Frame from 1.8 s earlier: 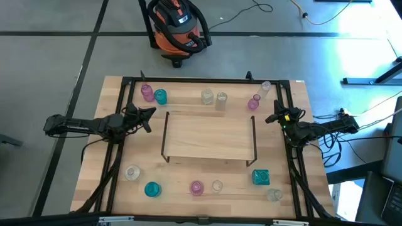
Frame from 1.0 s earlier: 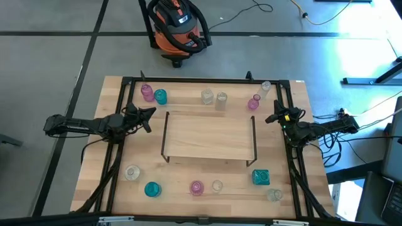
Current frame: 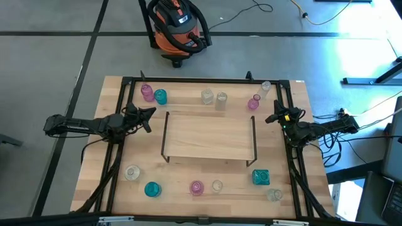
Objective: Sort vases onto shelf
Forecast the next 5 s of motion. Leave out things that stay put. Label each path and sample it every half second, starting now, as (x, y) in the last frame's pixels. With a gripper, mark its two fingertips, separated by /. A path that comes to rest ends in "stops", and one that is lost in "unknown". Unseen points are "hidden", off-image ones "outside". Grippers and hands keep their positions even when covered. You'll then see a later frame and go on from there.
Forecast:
robot's left gripper: (156, 109)/(156, 109) (156, 108)/(156, 108) (156, 108)/(156, 108) (141, 91)/(141, 91) (125, 82)/(125, 82) (130, 70)/(130, 70) (145, 71)/(145, 71) (145, 68)/(145, 68) stops
robot's right gripper: (275, 101)/(275, 101) (275, 100)/(275, 100) (277, 96)/(277, 96) (296, 83)/(296, 83) (281, 68)/(282, 67) (255, 85)/(263, 84) (257, 93)/(266, 93) (255, 97)/(262, 96) (254, 98)/(262, 98) (253, 97)/(261, 97) (254, 100)/(258, 100)

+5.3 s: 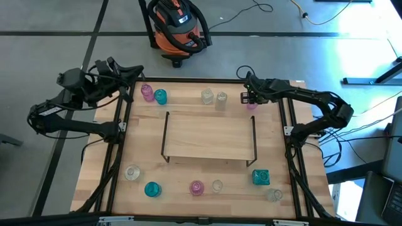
round pink vase: (252, 103) (249, 102) hidden (241, 115) hidden hidden hidden (242, 122) stops
robot's left gripper: (145, 67)/(145, 67) (147, 67)/(147, 67) (151, 68)/(151, 68) (149, 63)/(149, 63) (147, 60)/(147, 60) (147, 60)/(147, 60) (147, 60)/(147, 60) (147, 60)/(147, 60) (151, 72)/(151, 72) (144, 71)/(149, 74) (144, 83)/(149, 85)
robot's right gripper: (252, 101)/(256, 100) (247, 100)/(252, 99) (245, 93)/(249, 91) (243, 112)/(247, 109) (243, 119)/(248, 115) (242, 121)/(247, 117) (240, 124)/(246, 118) (241, 117)/(247, 111) (242, 95)/(250, 90) (243, 89)/(251, 84) (242, 87)/(250, 82)

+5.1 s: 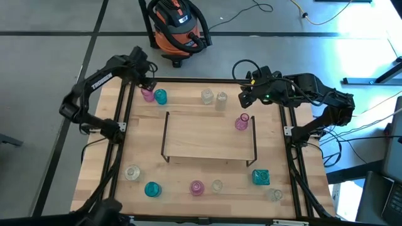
ribbed pink vase: (148, 92) (148, 92) (148, 92) (148, 92) (147, 92) (146, 92) (151, 87) (177, 101) (194, 117) (200, 126) (202, 126)
robot's left gripper: (144, 84)/(149, 87) (142, 84)/(147, 86) (141, 81)/(148, 85) (142, 85)/(149, 88) (143, 89)/(148, 91) (142, 88)/(146, 90) (139, 81)/(143, 83) (172, 95)/(173, 98) (187, 108)/(187, 114) (196, 114)/(196, 123) (192, 105)/(194, 115)
robot's right gripper: (242, 87)/(250, 82) (242, 87)/(250, 82) (242, 87)/(250, 82) (242, 87)/(250, 82) (242, 86)/(251, 81) (242, 86)/(251, 80) (243, 85)/(251, 79) (242, 82)/(250, 76) (247, 87)/(255, 81) (251, 89)/(259, 83) (237, 99)/(242, 91)

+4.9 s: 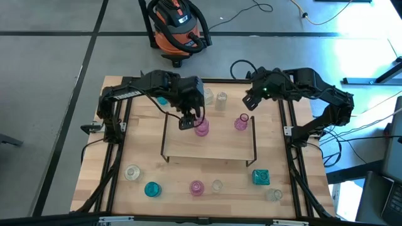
ribbed pink vase: (202, 126) (202, 126) (202, 126) (202, 126) (205, 126) (209, 127) (223, 133) (234, 139) (241, 142) (243, 139) (244, 138)
robot's left gripper: (195, 109)/(196, 120) (171, 89)/(174, 97) (158, 97)/(162, 104) (157, 98)/(160, 104) (157, 97)/(160, 104) (157, 92)/(161, 99) (157, 87)/(162, 94) (160, 84)/(165, 91) (162, 81)/(166, 88) stops
robot's right gripper: (246, 92)/(253, 85) (217, 115)/(217, 105) (201, 125)/(199, 116) (198, 124)/(198, 115) (198, 122)/(198, 117) (206, 122)/(206, 119) (219, 136)/(220, 131) (235, 141)/(238, 137) (238, 137)/(241, 134) (243, 133)/(246, 131) (243, 134)/(247, 130)

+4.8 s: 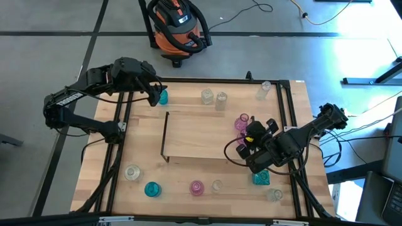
square teal vase: (261, 177) (261, 177) (261, 177) (261, 177) (261, 177) (261, 177) (261, 177) (261, 177) (254, 171) (237, 156) (218, 125)
robot's left gripper: (163, 79)/(167, 86) (163, 79)/(167, 86) (163, 79)/(167, 86) (163, 79)/(167, 86) (163, 79)/(167, 86) (165, 79)/(169, 86) (165, 80)/(169, 87) (165, 80)/(169, 87) (167, 76)/(171, 84) (173, 79)/(177, 87) (174, 79)/(177, 86)
robot's right gripper: (243, 133)/(247, 130) (242, 133)/(247, 130) (241, 131)/(246, 128) (241, 131)/(247, 127) (240, 131)/(250, 126) (258, 168)/(266, 161) (265, 175)/(274, 172) (263, 176)/(269, 174) (266, 178)/(266, 178) (249, 160)/(250, 160) (222, 116)/(222, 116)

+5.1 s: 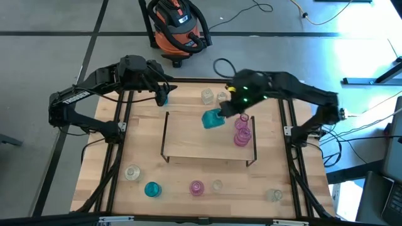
square teal vase: (214, 118) (222, 110) (223, 114) (223, 117) (222, 119) stops
robot's left gripper: (174, 79)/(177, 86) (173, 79)/(177, 86) (174, 80)/(177, 87) (174, 80)/(177, 87) (174, 80)/(177, 87) (174, 80)/(177, 87) (174, 80)/(177, 87) (174, 80)/(177, 87) (174, 80)/(177, 87) (173, 83)/(176, 91) (142, 111)/(146, 116)
robot's right gripper: (220, 114)/(220, 114) (226, 107)/(226, 107) (226, 110)/(226, 110) (225, 113)/(225, 113) (225, 114)/(226, 114) (224, 116)/(225, 116) (222, 115)/(226, 115) (220, 116)/(225, 116) (224, 115)/(229, 114) (219, 100)/(224, 99) (224, 91)/(227, 87)

